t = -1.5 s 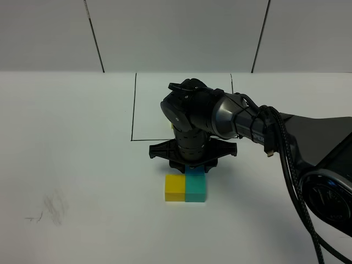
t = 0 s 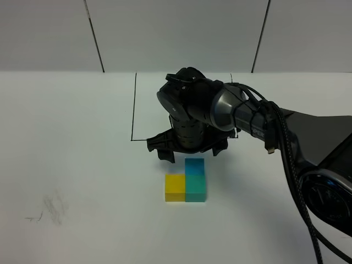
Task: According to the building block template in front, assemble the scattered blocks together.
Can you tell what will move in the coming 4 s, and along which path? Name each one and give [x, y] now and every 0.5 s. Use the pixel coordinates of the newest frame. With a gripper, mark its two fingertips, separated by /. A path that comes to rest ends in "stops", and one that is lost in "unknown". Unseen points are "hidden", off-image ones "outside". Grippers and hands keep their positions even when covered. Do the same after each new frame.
black robot gripper: [173, 163]/[215, 156] [210, 78]/[250, 64] outside outside outside outside outside outside outside

